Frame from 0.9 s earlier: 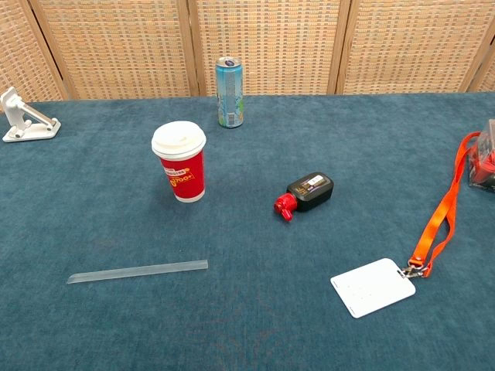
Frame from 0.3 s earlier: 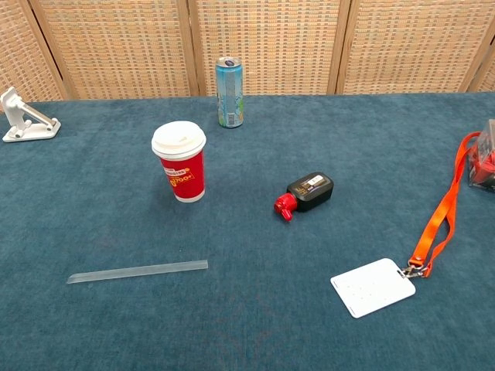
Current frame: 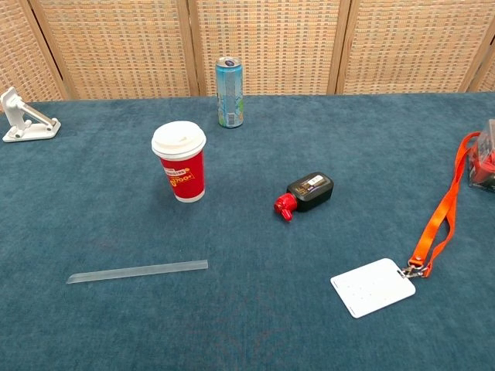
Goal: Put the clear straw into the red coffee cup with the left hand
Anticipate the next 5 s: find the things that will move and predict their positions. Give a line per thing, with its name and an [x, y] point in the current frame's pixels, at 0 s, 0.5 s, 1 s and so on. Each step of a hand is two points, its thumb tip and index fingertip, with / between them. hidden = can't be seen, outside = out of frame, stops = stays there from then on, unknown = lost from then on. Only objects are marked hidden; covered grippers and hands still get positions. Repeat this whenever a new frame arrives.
left robot hand: outside outside [0, 269]/[17, 247] [28, 268]/[44, 248] [53, 266]/[68, 247] [74, 264]/[84, 249] [87, 268]/[96, 253] [98, 273]/[105, 259] [107, 277]/[113, 264] [110, 281]/[115, 269] [109, 274]/[113, 267]

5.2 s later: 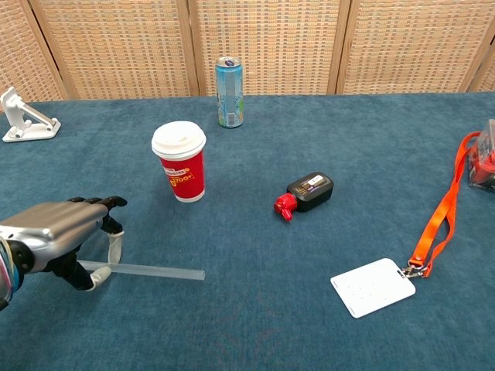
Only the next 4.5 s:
clear straw: [135, 270] [148, 190] [154, 81] [161, 54] [171, 58] [184, 64] [193, 70] [195, 79] [191, 91] [185, 135]
left robot hand: [109, 270]/[113, 264] [118, 198]/[123, 191] [131, 117]/[135, 110] [152, 87]/[155, 81] [163, 93]/[163, 87] [174, 100]/[176, 93] [184, 105]/[186, 98] [186, 113]/[188, 105] [182, 123]/[185, 114] [179, 129]/[180, 93]

